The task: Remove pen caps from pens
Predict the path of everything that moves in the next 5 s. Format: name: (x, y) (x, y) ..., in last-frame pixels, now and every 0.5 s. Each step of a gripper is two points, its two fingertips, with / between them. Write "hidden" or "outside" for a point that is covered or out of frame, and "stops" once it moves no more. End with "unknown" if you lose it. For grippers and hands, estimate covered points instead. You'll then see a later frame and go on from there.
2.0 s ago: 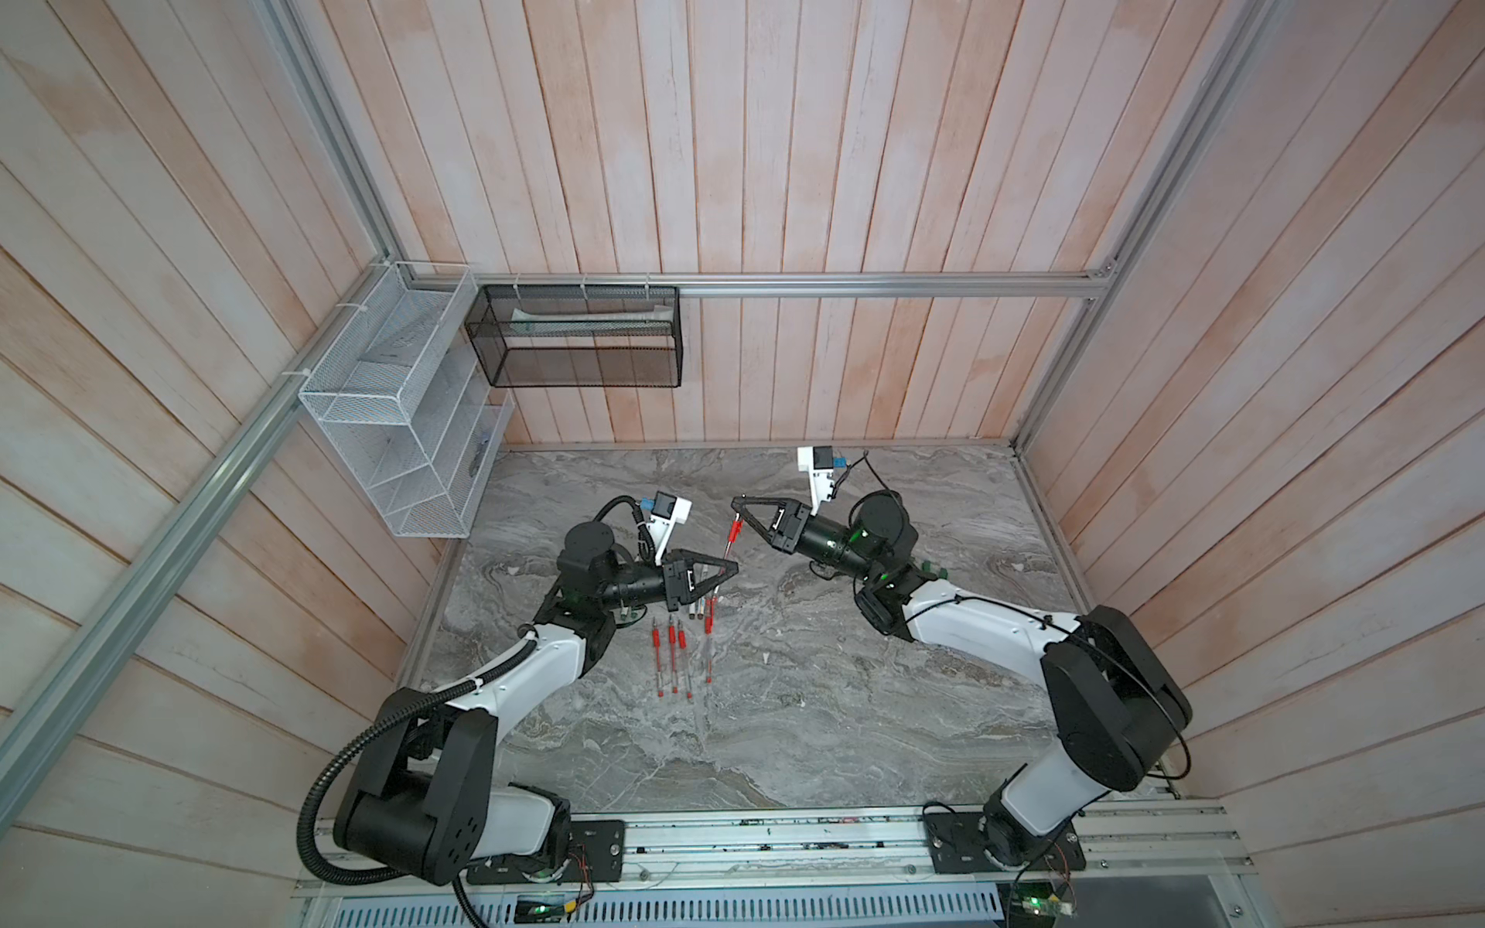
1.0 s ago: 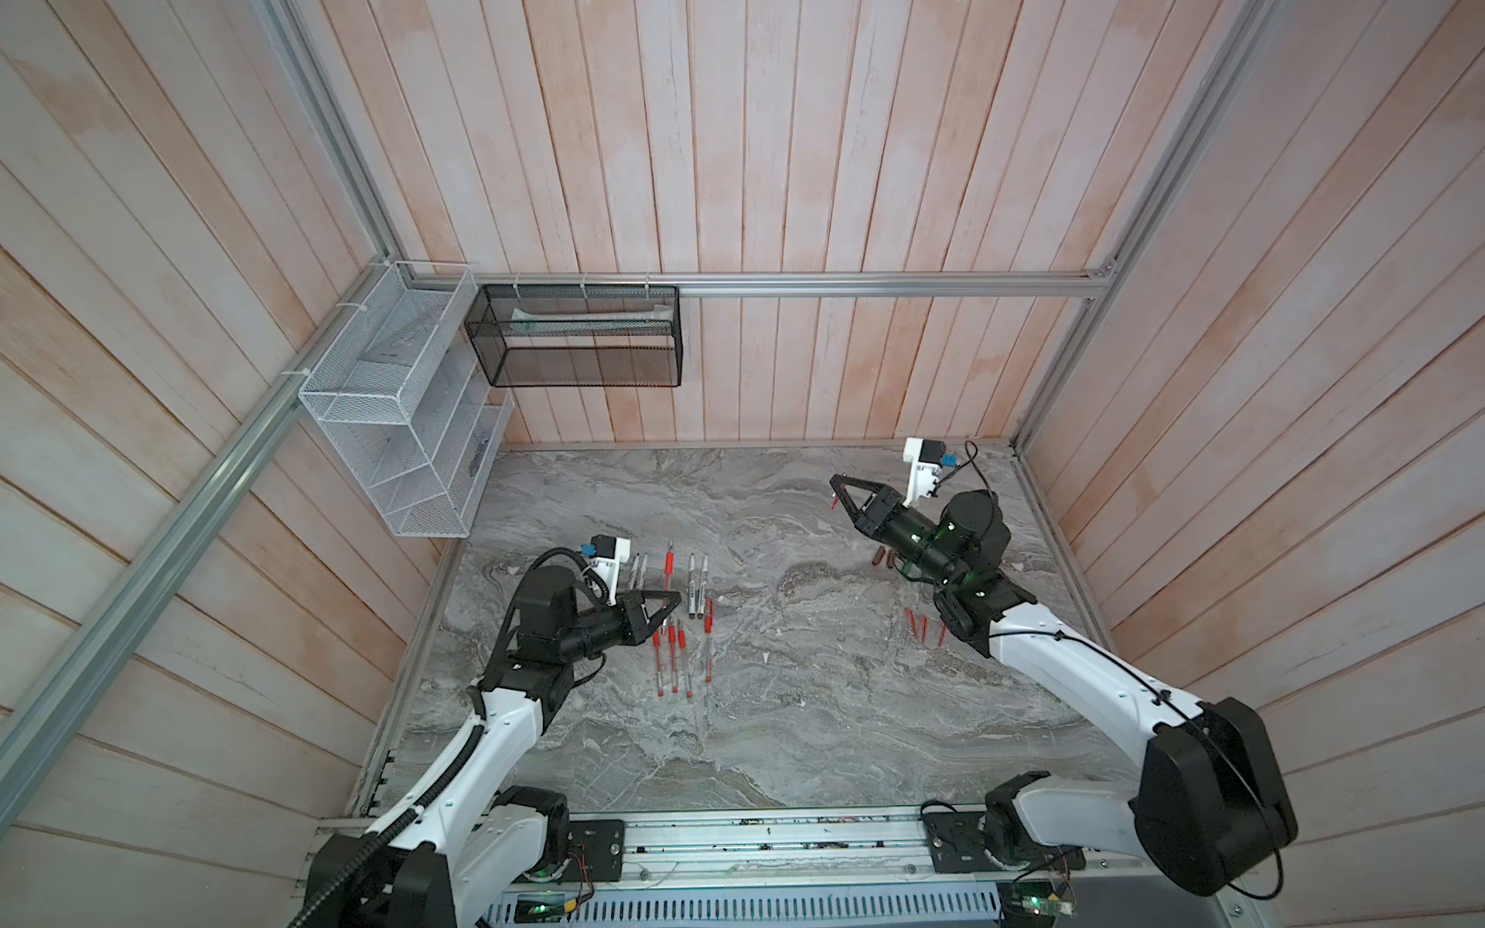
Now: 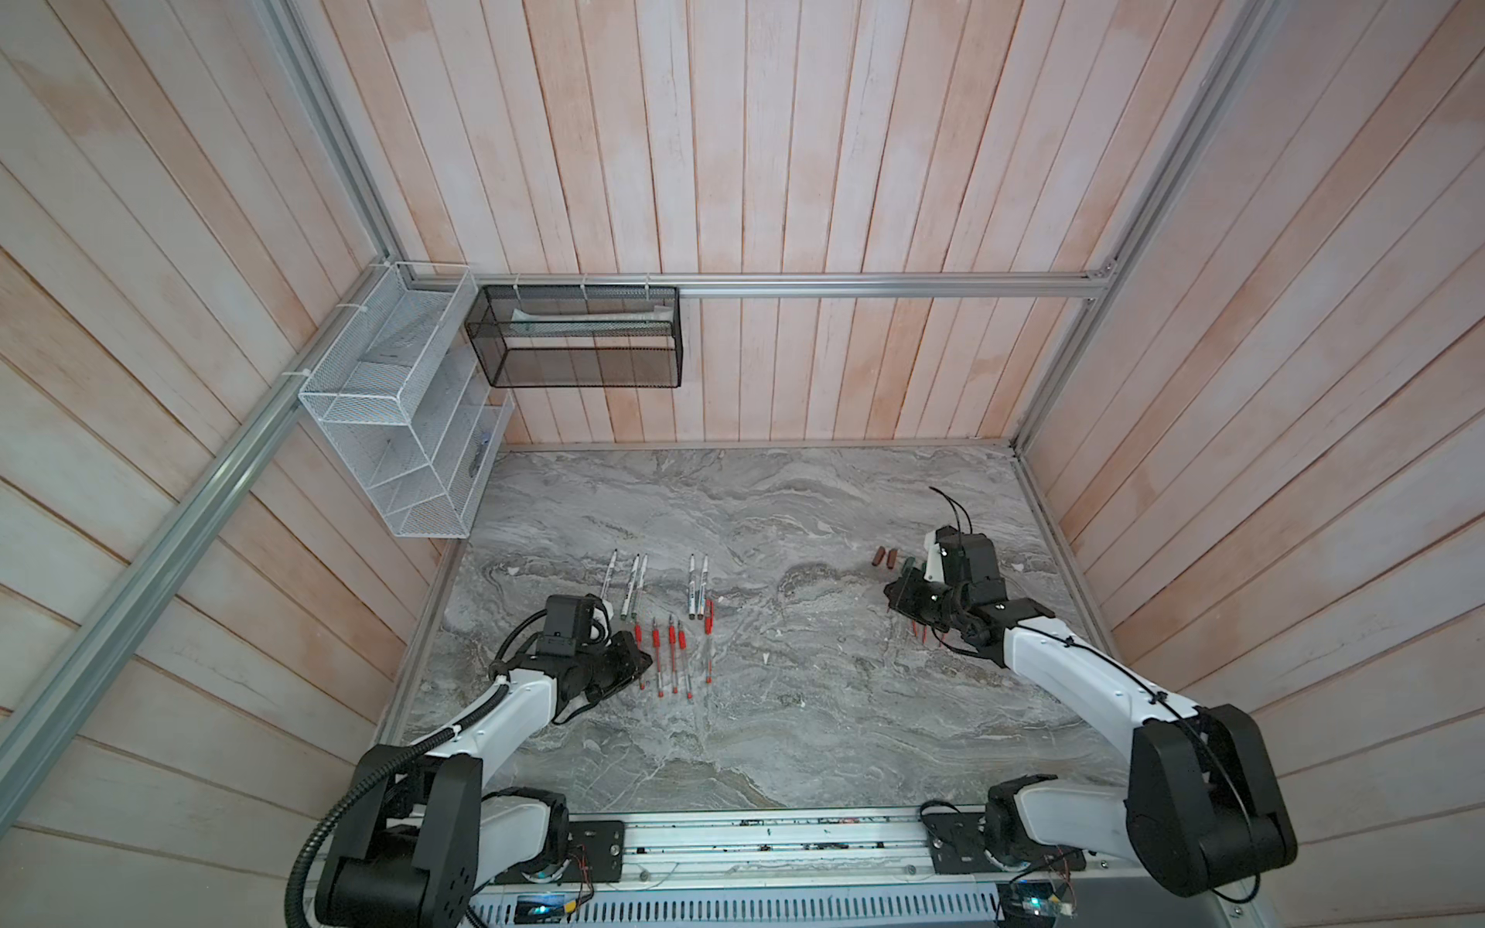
red-grip clear pen: (708, 640) (708, 640) (708, 640) (708, 640) (708, 640) (708, 640) (708, 640) (708, 640) (708, 640) (729, 628) (763, 608)
robot's left gripper: (646, 664)/(650, 662) (643, 668)/(648, 665) (637, 667)/(650, 658) (597, 631)/(624, 610) (565, 585)/(610, 572) (559, 582)/(608, 571) stops
robot's right gripper: (887, 589)/(891, 591) (892, 612)/(896, 614) (904, 622)/(908, 624) (906, 614)/(911, 616) (901, 611)/(906, 613) (893, 604)/(906, 607) (847, 572)/(862, 574) (740, 593)/(757, 591) (699, 622)/(718, 617) (716, 630)/(729, 625) (764, 626)/(769, 624)

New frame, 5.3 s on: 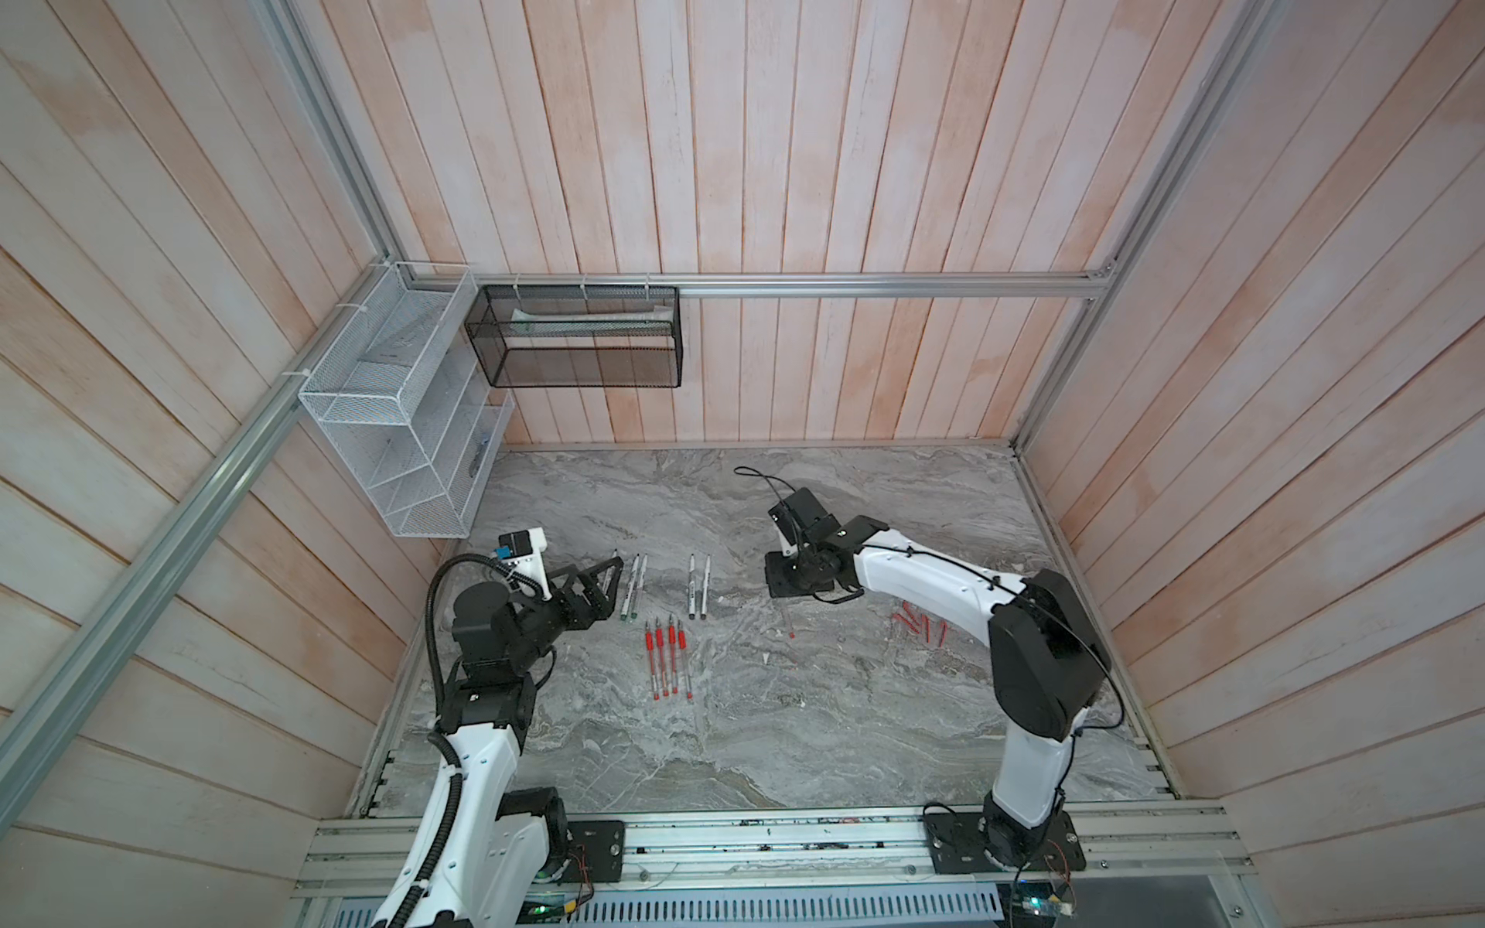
red-grip clear pen: (784, 596) (753, 559) (728, 533) (720, 536) (717, 536) (709, 546) (703, 554) (703, 565) (683, 606) (625, 615) (638, 650)
red pen cap: hidden hidden (733, 493) (726, 496) (726, 496) (717, 498) (710, 498) (723, 484) (782, 455) hidden hidden
robot's left gripper: (577, 567)/(620, 561) (639, 561)/(666, 569) (692, 546)/(711, 557) (718, 546)/(724, 551) (719, 549)/(721, 551) (701, 554)/(704, 556) (700, 557)/(703, 559) (706, 574)/(708, 576) (681, 609)/(684, 610) (626, 618)/(629, 616) (639, 653)/(642, 651)
robot's right gripper: (773, 583)/(778, 583) (742, 547)/(745, 547) (728, 515)/(729, 516) (719, 522)/(720, 522) (720, 521)/(724, 522) (721, 487)/(731, 492) (701, 496)/(708, 499) (715, 467)/(718, 468) (782, 446)/(785, 447) (850, 539)/(854, 540) (875, 586)/(879, 587)

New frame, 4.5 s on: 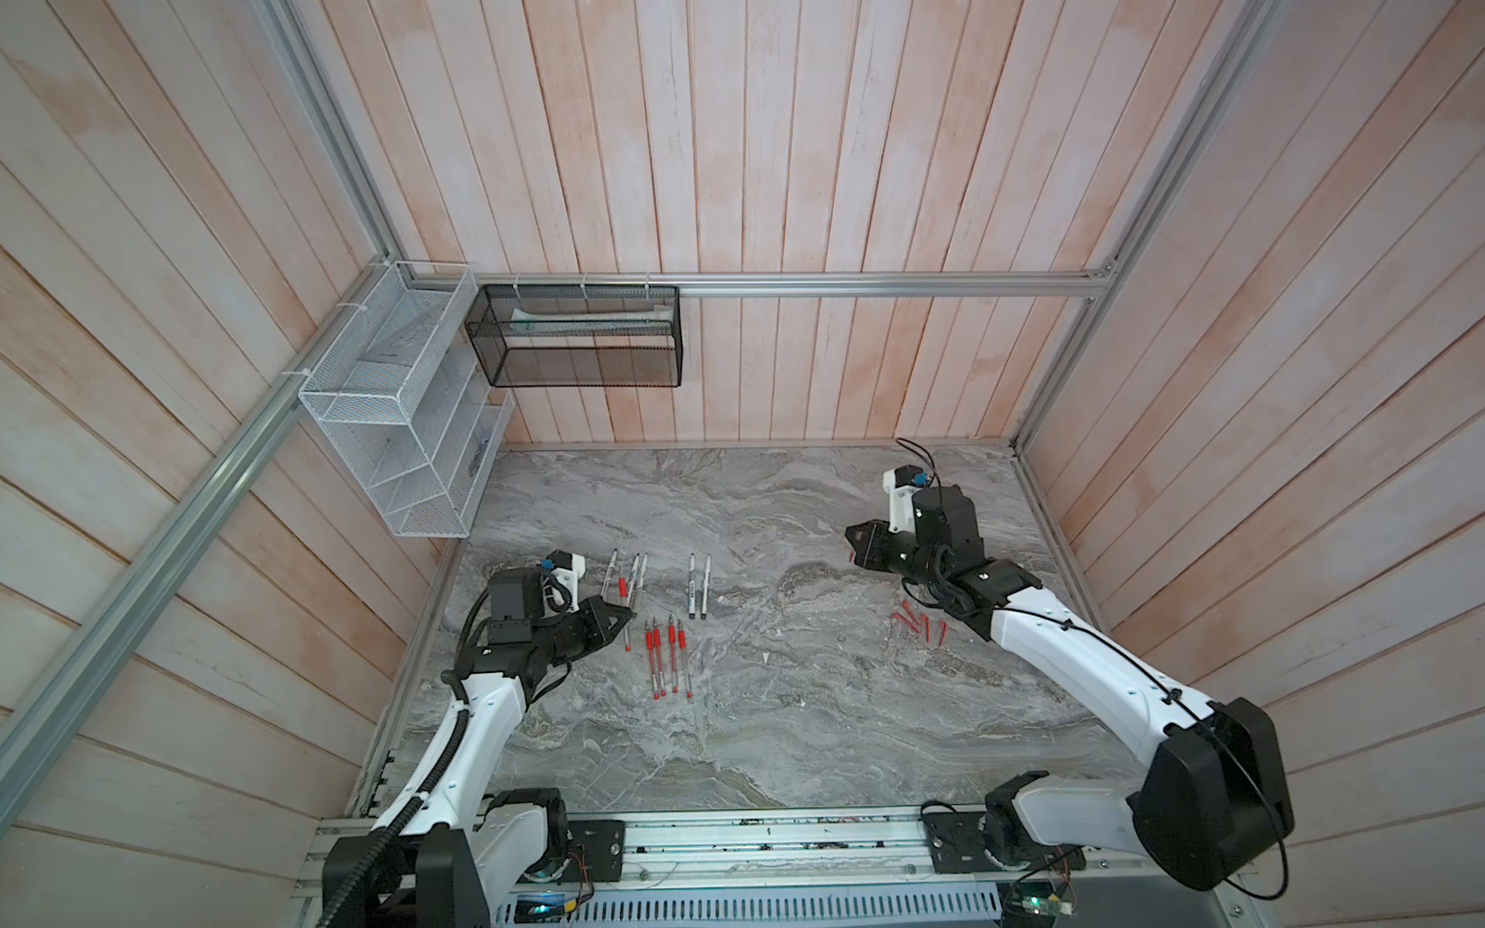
red-grip clear pen: (624, 612) (637, 647) (637, 656) stops
robot's left gripper: (627, 616)/(629, 614) (638, 651)/(641, 649) (637, 664)/(641, 662) (631, 666)/(640, 661) (610, 657)/(635, 643) (573, 571)/(623, 562) (570, 559)/(623, 565) (570, 566)/(623, 576) (556, 558)/(610, 562) stops
robot's right gripper: (848, 532)/(852, 533) (874, 584)/(878, 585) (881, 610)/(885, 611) (881, 614)/(888, 615) (881, 598)/(900, 599) (910, 543)/(945, 549) (951, 558)/(1009, 574) (964, 567)/(1023, 580) stops

